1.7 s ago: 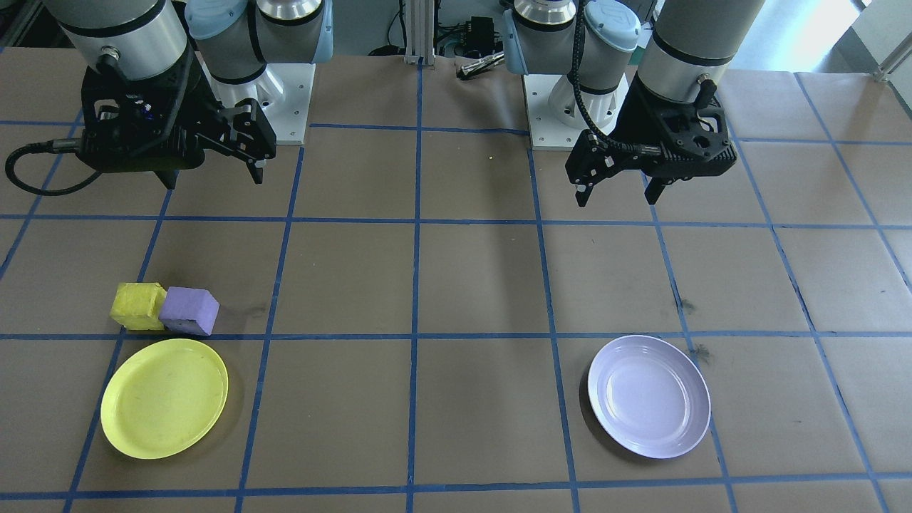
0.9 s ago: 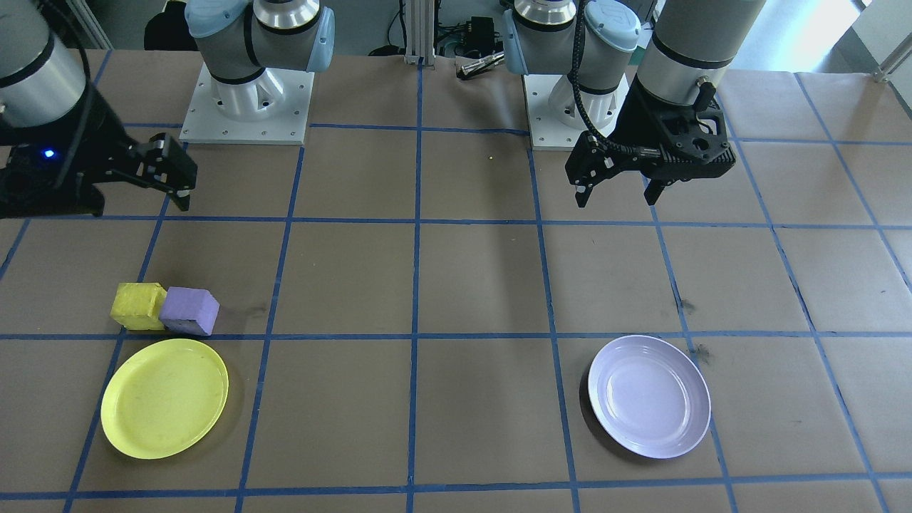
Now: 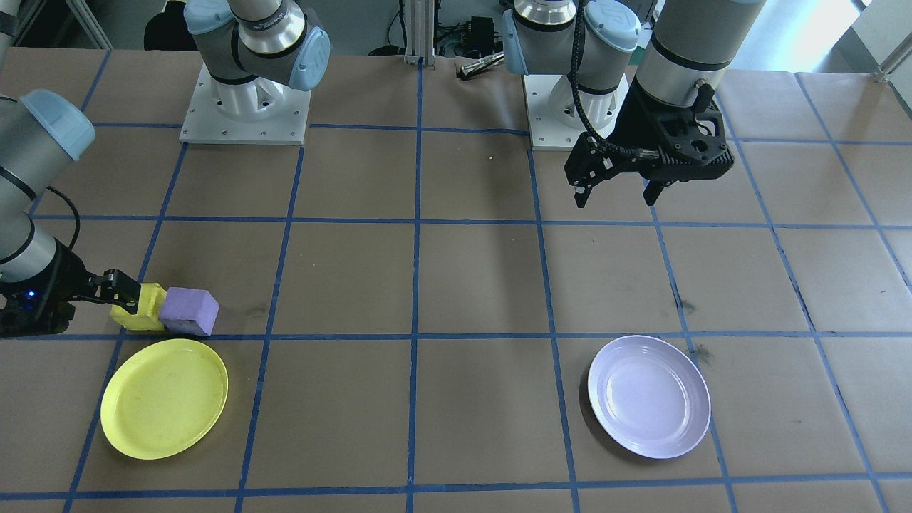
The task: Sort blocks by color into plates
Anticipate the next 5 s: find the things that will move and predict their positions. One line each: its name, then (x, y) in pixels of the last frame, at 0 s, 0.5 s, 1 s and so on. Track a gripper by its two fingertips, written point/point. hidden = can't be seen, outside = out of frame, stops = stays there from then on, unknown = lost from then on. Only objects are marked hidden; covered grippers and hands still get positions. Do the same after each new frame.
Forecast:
yellow block: (140, 305) (140, 305) (140, 306) (139, 307) (137, 308) (141, 332) (146, 362) (151, 389) (159, 397) stops
left gripper: (134, 311)/(64, 321) (140, 310)/(84, 316) (146, 310)/(103, 311) (150, 309)/(117, 308) (152, 309)/(117, 309) (156, 333)/(120, 334) (161, 363)/(125, 363) (166, 387)/(126, 390) (173, 386)/(111, 396) (183, 374)/(112, 387) (199, 347)/(134, 357)

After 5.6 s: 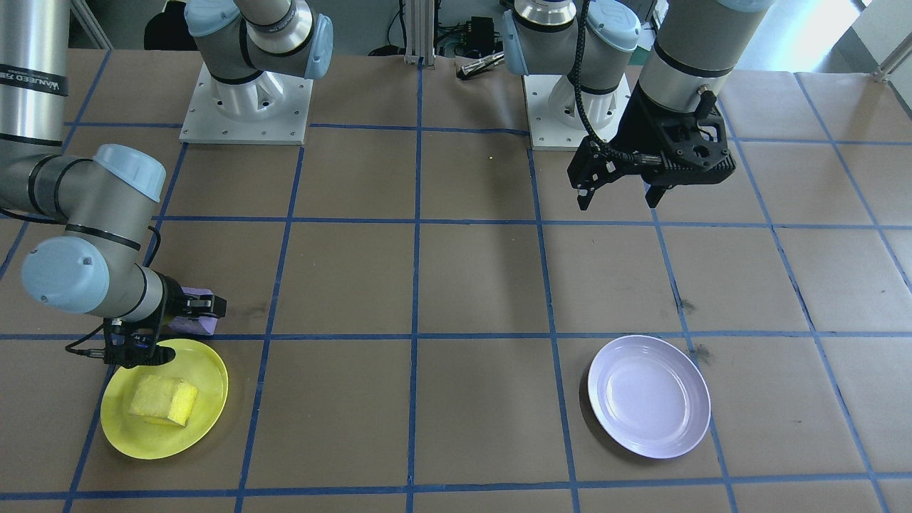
purple block: (188, 311) (262, 298) (335, 285) (406, 272) (429, 273) (452, 274) (472, 275) stops
left gripper: (219, 313)/(162, 319) (289, 299)/(238, 304) (359, 285)/(314, 289) (426, 272)/(386, 275) (450, 273)/(408, 275) (473, 273)/(431, 275) (485, 272)/(440, 274) (407, 260)/(349, 264) (328, 248)/(258, 254) (274, 220)/(198, 216) (259, 206)/(182, 198)
right gripper: (583, 209)/(653, 207) (583, 209)/(653, 207) (583, 209)/(653, 208) (583, 209)/(653, 208) (583, 210)/(653, 208) (583, 210)/(653, 208) (580, 211)/(650, 207) (560, 208)/(628, 202) (540, 205)/(606, 197) (511, 206)/(574, 198) (488, 223)/(548, 217)

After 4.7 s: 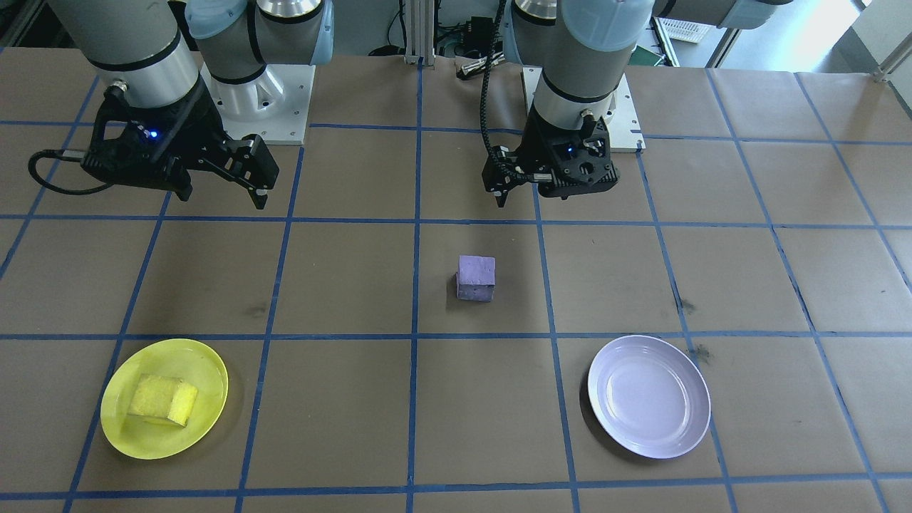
purple block: (476, 278) (476, 278) (476, 278) (476, 278) (476, 278) (476, 278) (491, 278) (516, 279) (540, 280) (590, 306) (652, 344)
right gripper: (500, 207)/(563, 200) (482, 230)/(541, 225) (463, 253)/(519, 251) (451, 271)/(502, 272) (452, 278)/(499, 279) (454, 284)/(496, 286) (470, 286)/(510, 289) (495, 285)/(536, 288) (520, 284)/(561, 287) (571, 307)/(613, 312) (634, 343)/(678, 350)

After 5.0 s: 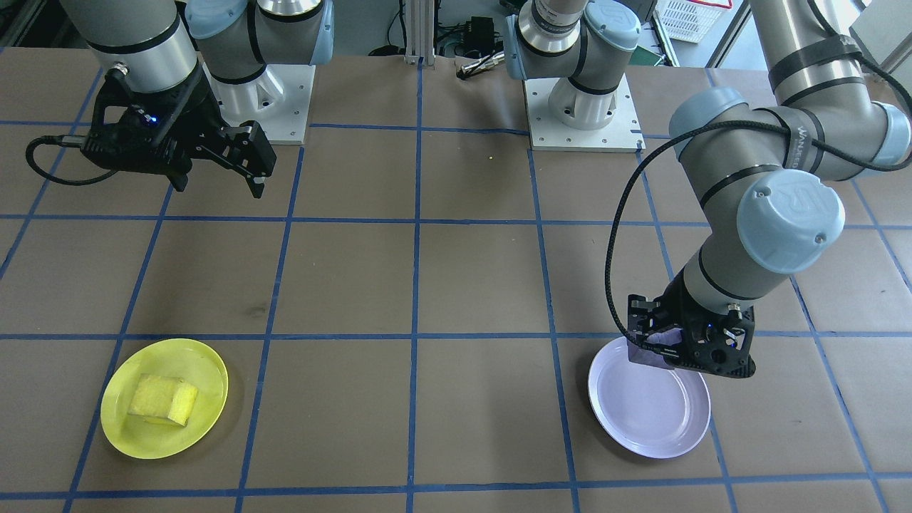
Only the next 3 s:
purple block: (656, 346) (663, 372) (669, 392) (673, 398) (676, 404) stops
right gripper: (637, 345)/(681, 352) (644, 366)/(691, 375) (641, 370)/(692, 380) (609, 334)/(672, 340) (577, 298)/(652, 299) (576, 248)/(654, 249) (580, 201)/(660, 204)

